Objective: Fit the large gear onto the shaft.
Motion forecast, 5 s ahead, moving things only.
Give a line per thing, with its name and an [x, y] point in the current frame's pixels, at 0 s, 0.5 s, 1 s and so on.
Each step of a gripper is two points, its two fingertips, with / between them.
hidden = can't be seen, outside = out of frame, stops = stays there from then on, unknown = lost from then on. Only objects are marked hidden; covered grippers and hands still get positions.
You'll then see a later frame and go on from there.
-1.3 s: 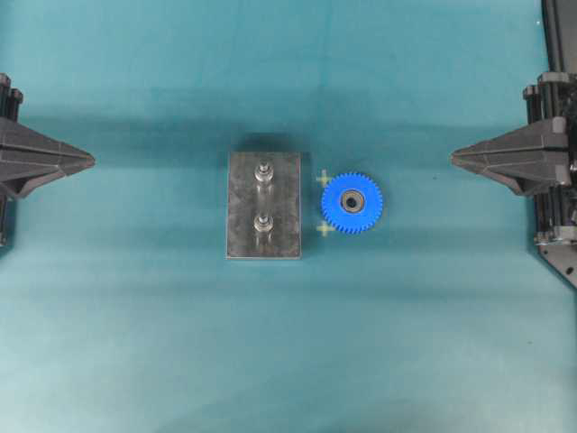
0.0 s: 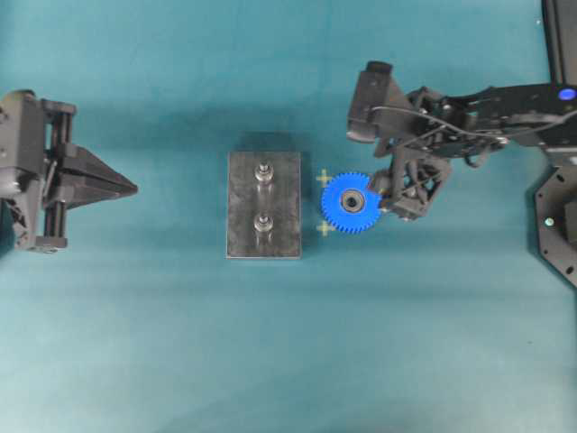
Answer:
large blue gear: [352, 203] [352, 203] [352, 203] [352, 203] [353, 201] [330, 190] [301, 176] [271, 163] [265, 163] stops
robot's right gripper: [370, 191]/[380, 151] [356, 198]/[369, 150] [352, 200]/[365, 153] [356, 203]/[367, 164] [359, 196]/[365, 172] [321, 166]/[329, 139] [273, 145]/[280, 118] [268, 149]/[275, 123] [268, 153]/[275, 127] [268, 154]/[276, 128] [267, 163]/[279, 120]

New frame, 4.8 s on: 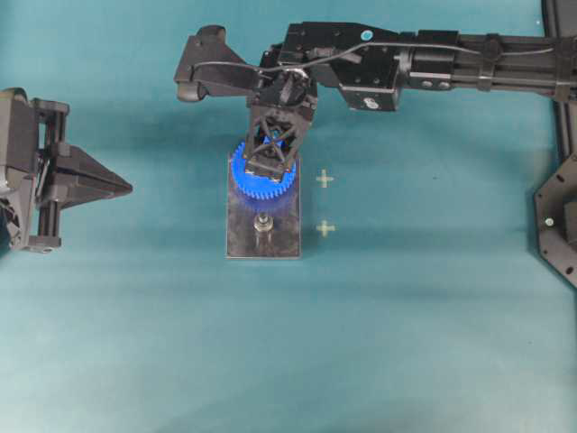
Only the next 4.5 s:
robot's right gripper: [267, 163]/[279, 120] [264, 177]/[275, 133] [275, 186]/[285, 143] [284, 182]/[294, 138] [304, 187]/[312, 141] [321, 204]/[327, 157] stops

